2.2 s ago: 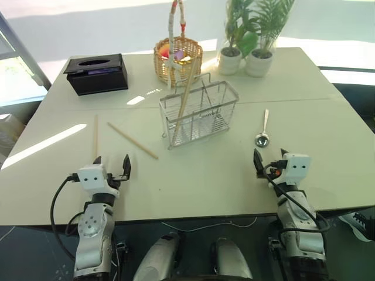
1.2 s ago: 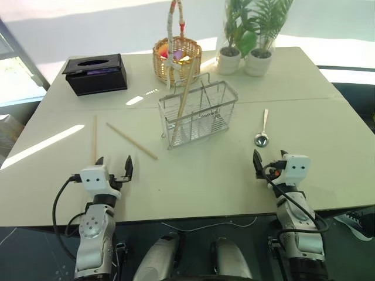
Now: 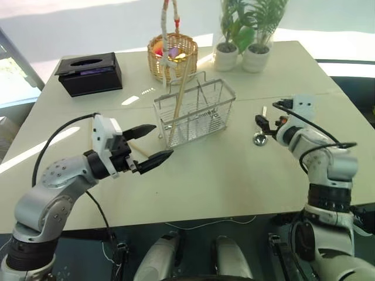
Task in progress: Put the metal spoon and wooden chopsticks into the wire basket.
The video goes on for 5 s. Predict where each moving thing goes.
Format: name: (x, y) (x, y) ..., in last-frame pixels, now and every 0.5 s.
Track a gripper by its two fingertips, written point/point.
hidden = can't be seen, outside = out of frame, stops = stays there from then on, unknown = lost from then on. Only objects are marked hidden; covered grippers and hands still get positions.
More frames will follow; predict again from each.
metal spoon: (262, 128) (259, 127) (256, 126) (257, 126) (252, 112) (237, 77) (221, 41) (211, 59) (209, 88) (210, 94) (213, 93)
wooden chopstick: (91, 143) (89, 145) (87, 146) (87, 146) (87, 146) (85, 146) (83, 146) (83, 146) (83, 146) (84, 146) (86, 144)
left gripper: (156, 126)/(173, 150) (153, 122)/(174, 144) (149, 119)/(172, 141) (146, 117)/(171, 138) (144, 119)/(168, 140) (140, 126)/(162, 147) (136, 133)/(157, 154) (133, 135)/(156, 155) (133, 134)/(155, 153) (104, 133)/(131, 143) (102, 135)/(129, 139)
right gripper: (257, 117)/(280, 116) (250, 121)/(274, 120) (246, 122)/(270, 122) (250, 122)/(265, 122) (250, 107)/(254, 106) (235, 68)/(239, 67) (220, 28)/(225, 27) (209, 54)/(214, 53) (203, 60)/(224, 58) (214, 64)/(239, 51) (218, 102)/(235, 83)

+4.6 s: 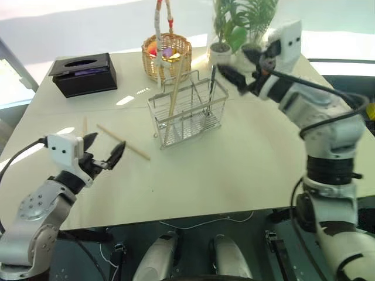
metal spoon: (210, 94) (214, 93) (217, 93) (216, 93) (216, 94) (215, 95) (213, 97) (221, 96) stops
wooden chopstick: (123, 142) (126, 140) (128, 139) (128, 139) (128, 139) (125, 143) hidden (101, 56) (133, 55) (174, 54) (182, 84)
wooden chopstick: (84, 146) (87, 144) (89, 142) (89, 142) (89, 142) (90, 144) (90, 148) hidden hidden (94, 142) (93, 142)
left gripper: (97, 133)/(125, 141) (103, 135)/(129, 138) (110, 135)/(133, 132) (111, 137)/(133, 132) (113, 139)/(132, 132) (120, 143)/(128, 139) (121, 142)/(126, 140) (103, 74)/(107, 73) (130, 59)/(135, 59) (171, 61)/(175, 62) (166, 54)/(181, 56)
right gripper: (217, 66)/(242, 50) (219, 111)/(233, 91) (219, 149)/(226, 124) (216, 146)/(224, 123) (213, 143)/(222, 121) (210, 140)/(221, 118) (210, 139)/(221, 116) (217, 131)/(230, 109) (223, 118)/(238, 100) (228, 104)/(246, 89) (226, 106)/(244, 90)

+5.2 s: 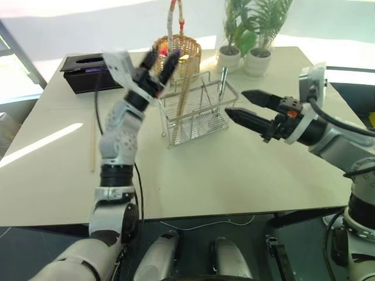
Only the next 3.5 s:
wooden chopstick: (93, 142) (88, 144) (92, 143) (92, 142) (95, 115) (137, 14) (164, 41) (179, 79)
left gripper: (157, 46)/(179, 50) (55, 110)/(81, 107) (67, 140)/(93, 138) (74, 149)/(94, 147) (92, 118)/(97, 118) (134, 15)/(139, 17) (160, 54)/(165, 56) (166, 67)/(178, 71)
right gripper: (224, 109)/(241, 93) (216, 145)/(224, 120) (210, 153)/(216, 126) (210, 155)/(217, 128) (213, 148)/(222, 122) (220, 127)/(234, 107) (228, 113)/(245, 97) (231, 108)/(250, 93)

